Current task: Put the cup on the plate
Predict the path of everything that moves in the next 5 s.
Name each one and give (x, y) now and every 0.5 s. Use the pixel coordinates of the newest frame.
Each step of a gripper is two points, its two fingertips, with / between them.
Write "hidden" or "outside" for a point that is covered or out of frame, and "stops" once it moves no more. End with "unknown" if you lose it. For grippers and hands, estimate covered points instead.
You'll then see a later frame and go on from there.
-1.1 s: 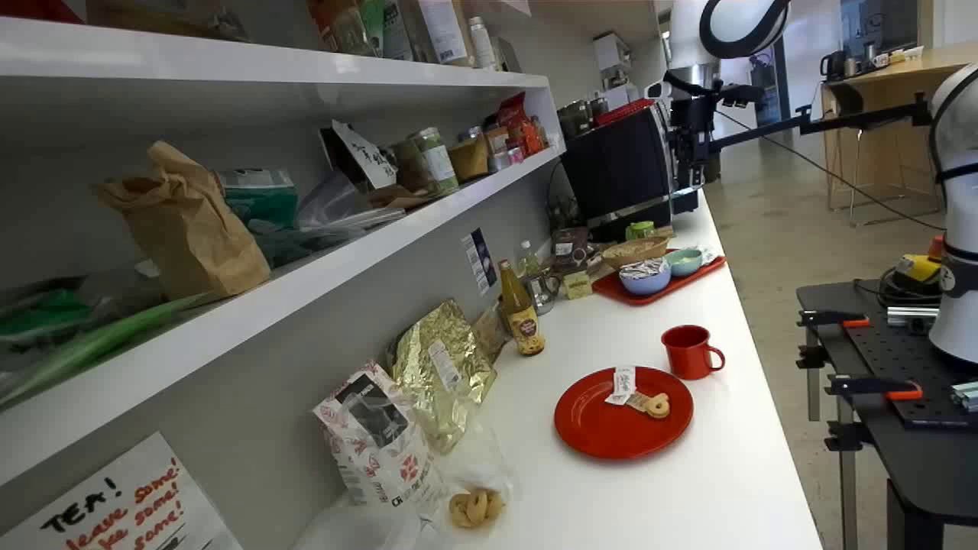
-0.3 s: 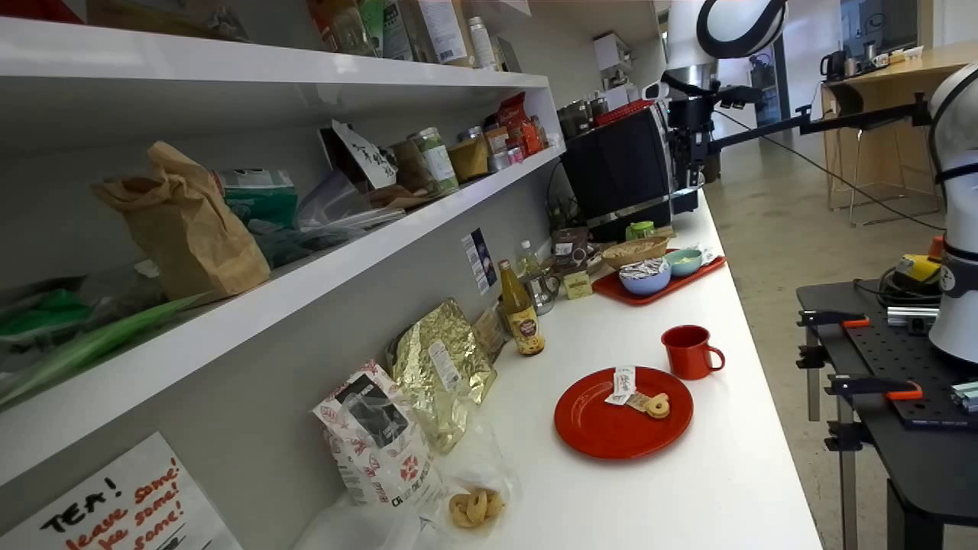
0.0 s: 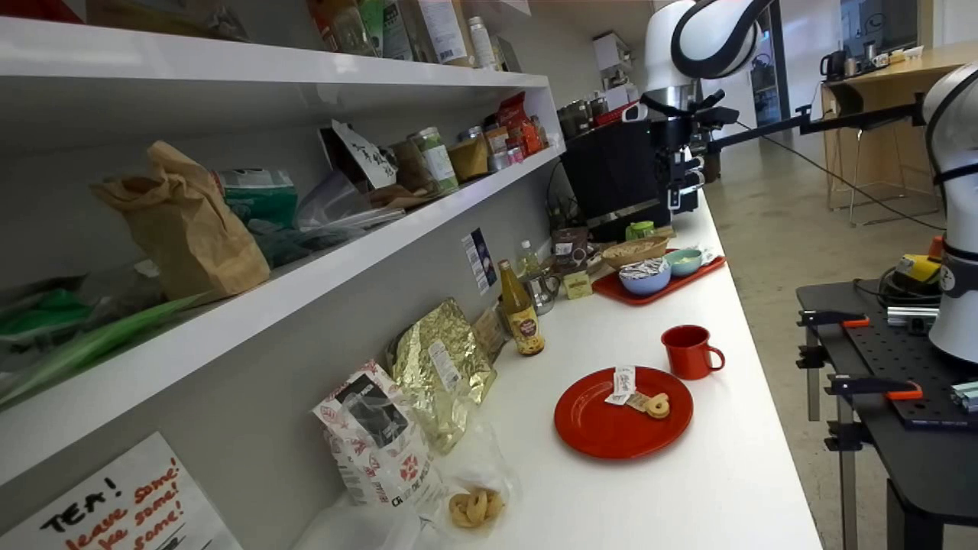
red cup: (689, 351) (689, 351) (689, 351) (690, 351) (691, 350) (691, 350) (691, 350) (692, 346) (686, 335) (662, 325) (632, 320)
gripper: (663, 201)/(673, 208) (666, 263)/(676, 274) (684, 301)/(696, 314) (697, 324)/(709, 341) (689, 322)/(698, 339) (677, 311)/(682, 327) (689, 315)/(693, 332) (693, 327)/(695, 338) (690, 327)/(691, 328) (665, 307)/(666, 308) (630, 308)/(630, 309)

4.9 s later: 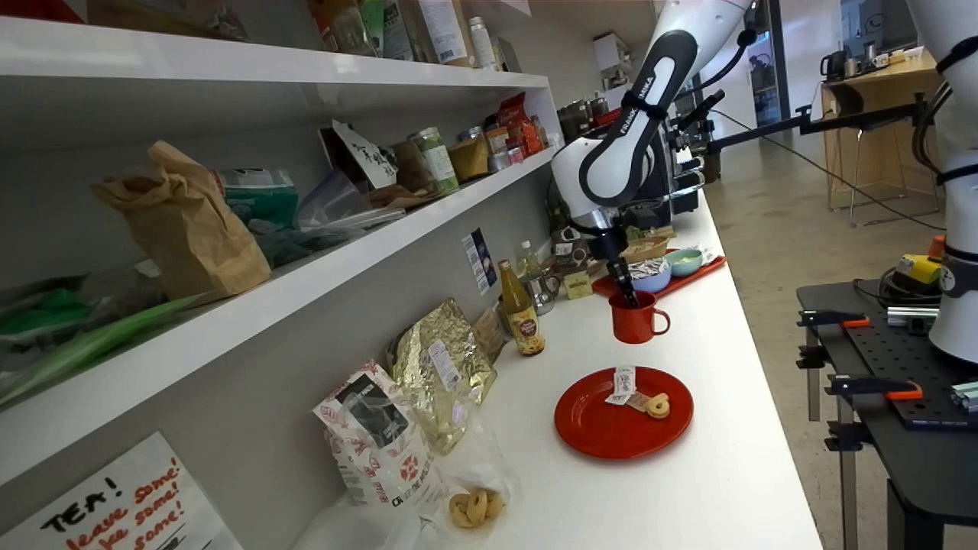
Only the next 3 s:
red cup: (636, 318) (608, 338) (587, 359) (598, 376) (608, 393) (611, 400) (615, 407)
gripper: (635, 306)/(635, 307) (605, 324)/(605, 326) (582, 344)/(583, 346) (592, 365)/(593, 366) (602, 376)/(603, 377) (610, 390)/(611, 392) (608, 388)/(614, 396)

